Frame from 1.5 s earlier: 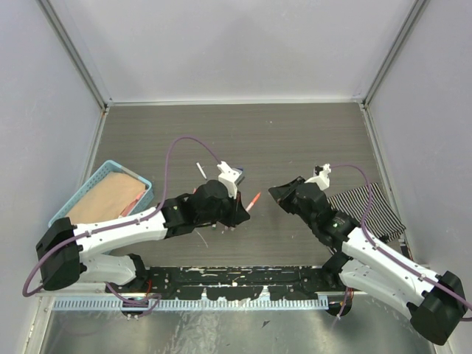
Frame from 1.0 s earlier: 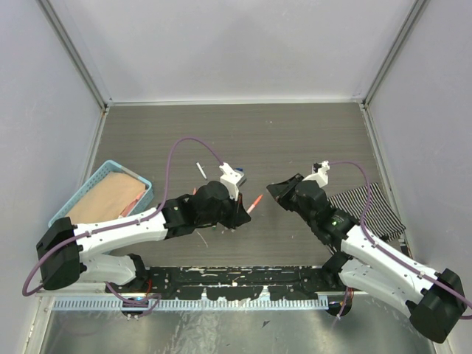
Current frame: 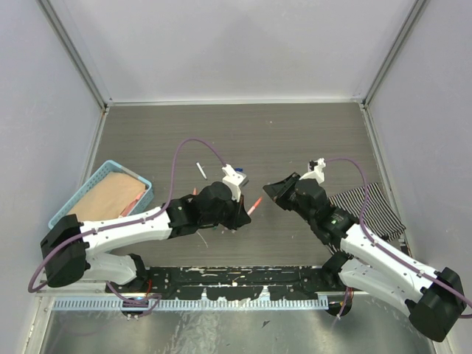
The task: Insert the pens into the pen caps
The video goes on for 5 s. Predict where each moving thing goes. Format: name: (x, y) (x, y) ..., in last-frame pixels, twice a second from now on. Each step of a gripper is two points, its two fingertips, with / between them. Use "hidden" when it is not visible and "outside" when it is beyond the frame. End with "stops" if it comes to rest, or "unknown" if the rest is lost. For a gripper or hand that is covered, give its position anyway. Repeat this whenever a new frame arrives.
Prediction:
orange pen: (248, 213) (248, 213) (248, 214) (248, 214) (248, 214) (248, 214) (249, 215) (249, 215) (249, 210) (251, 200) (252, 192)
robot's left gripper: (249, 219)/(249, 219) (249, 219)/(249, 219) (249, 219)/(249, 219) (249, 219)/(249, 219) (249, 219)/(249, 219) (250, 219)/(250, 219) (250, 219)/(250, 219) (249, 220)/(249, 220) (250, 216)/(250, 216) (255, 200)/(255, 200) (255, 196)/(255, 196)
robot's right gripper: (265, 187)/(267, 188) (265, 189)/(267, 190) (267, 190)/(268, 192) (265, 191)/(267, 193) (264, 192)/(266, 194) (263, 193)/(265, 195) (263, 195)/(265, 197) (261, 197)/(263, 198) (260, 192)/(263, 193) (261, 174)/(264, 175) (257, 174)/(262, 175)

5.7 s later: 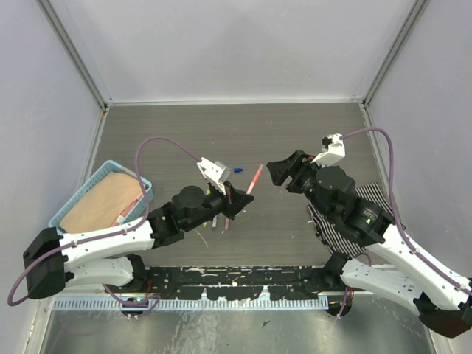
orange pen: (250, 189) (250, 190) (250, 190) (249, 190) (249, 191) (247, 197) (247, 204) (245, 211) (245, 214) (245, 193) (232, 192)
robot's left gripper: (251, 195)/(251, 195) (251, 197)/(251, 197) (251, 197)/(251, 197) (251, 197)/(251, 197) (250, 196)/(250, 196) (249, 199)/(249, 199) (250, 204)/(250, 204) (250, 211)/(250, 211) (248, 217)/(248, 217) (251, 209)/(251, 209) (234, 202)/(234, 202)
robot's right gripper: (268, 164)/(286, 167) (258, 160)/(270, 163) (255, 163)/(264, 166) (255, 166)/(260, 167) (255, 167)/(258, 167) (256, 172)/(258, 173) (257, 180)/(260, 181) (258, 189)/(260, 190) (254, 194)/(256, 194) (253, 188)/(258, 188) (267, 188)/(284, 187)

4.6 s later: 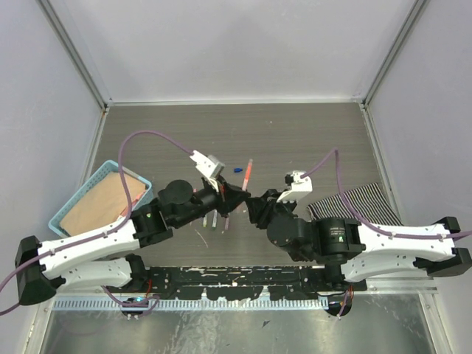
orange pen: (245, 185) (228, 195) (231, 201) (240, 209) (238, 214) stops
robot's left gripper: (249, 193)/(249, 193) (230, 204)/(230, 204) (231, 210)/(231, 210) (240, 218)/(240, 218) (238, 218)/(238, 218) (234, 219)/(239, 220) (234, 216)/(241, 217) (204, 168)/(212, 167) (196, 169)/(203, 168) stops
robot's right gripper: (248, 196)/(256, 196) (270, 187)/(291, 186) (272, 166)/(294, 168) (284, 181)/(301, 186) (281, 184)/(298, 188) (280, 187)/(297, 191) (285, 185)/(302, 189) (290, 188)/(308, 191) (289, 191)/(307, 194) stops

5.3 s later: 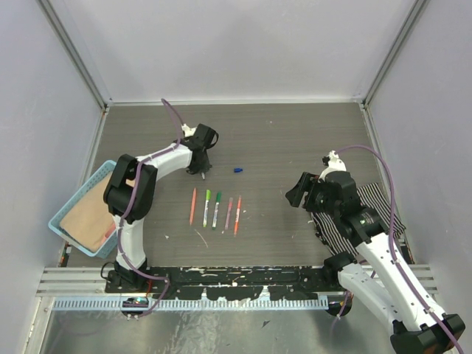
white pen: (202, 170) (204, 167) (228, 170) (249, 190) (260, 198) (264, 201) (264, 202) (272, 189) hidden hidden (241, 207)
robot's left gripper: (201, 171)/(203, 170) (202, 169)/(202, 169) (227, 167)/(228, 167) (248, 190)/(249, 190) (262, 200)/(263, 200) (263, 201)/(263, 201) (263, 201)/(264, 202) (259, 195)/(264, 197) (239, 185)/(249, 188) (206, 177)/(219, 177) (199, 180)/(212, 181)
robot's right gripper: (287, 194)/(305, 197) (287, 194)/(305, 197) (286, 187)/(303, 191) (276, 184)/(289, 188) (268, 184)/(277, 190) (267, 187)/(272, 190) (268, 190)/(269, 190) (278, 177)/(280, 178) (287, 163)/(289, 163) (264, 175)/(265, 173) (237, 209)/(236, 206)

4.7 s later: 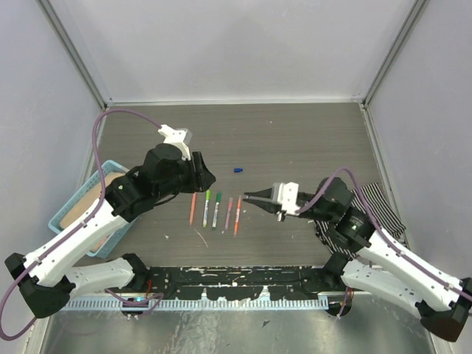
white pen: hidden (239, 208) (235, 208) (234, 203) (235, 201) (237, 201) (233, 198) (219, 193) (204, 196) (194, 196) (191, 191)
robot's left gripper: (201, 177)/(214, 177) (204, 183)/(217, 184) (216, 186)/(230, 188) (225, 192)/(239, 195) (237, 202)/(242, 203) (241, 202)/(241, 202) (239, 199)/(239, 199) (222, 188)/(222, 188) (207, 195)/(207, 195) (198, 191)/(198, 191) (193, 185)/(193, 185)
robot's right gripper: (243, 196)/(244, 193) (234, 214)/(233, 212) (228, 219)/(227, 218) (227, 216)/(225, 215) (227, 215)/(225, 214) (229, 214)/(227, 213) (233, 219)/(223, 214) (230, 229)/(224, 213) (220, 205)/(243, 184) (207, 194)/(225, 190) (194, 202)/(204, 199)

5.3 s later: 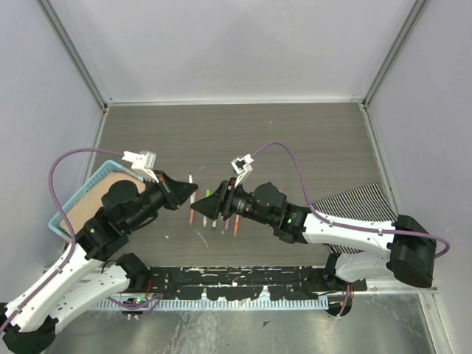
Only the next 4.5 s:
robot's left gripper: (195, 185)/(195, 185) (197, 184)/(197, 184) (196, 184)/(196, 184) (195, 183)/(199, 183) (198, 187)/(200, 187) (197, 189)/(197, 189) (195, 194)/(195, 194) (192, 199)/(192, 199) stops
robot's right gripper: (192, 204)/(199, 201) (191, 205)/(196, 203) (192, 203)/(192, 203) (192, 202)/(192, 202) (193, 200)/(194, 200) (199, 204)/(211, 198) (233, 185)/(249, 180) (236, 177)/(247, 167) (233, 174)/(240, 162) (236, 174)/(241, 165)

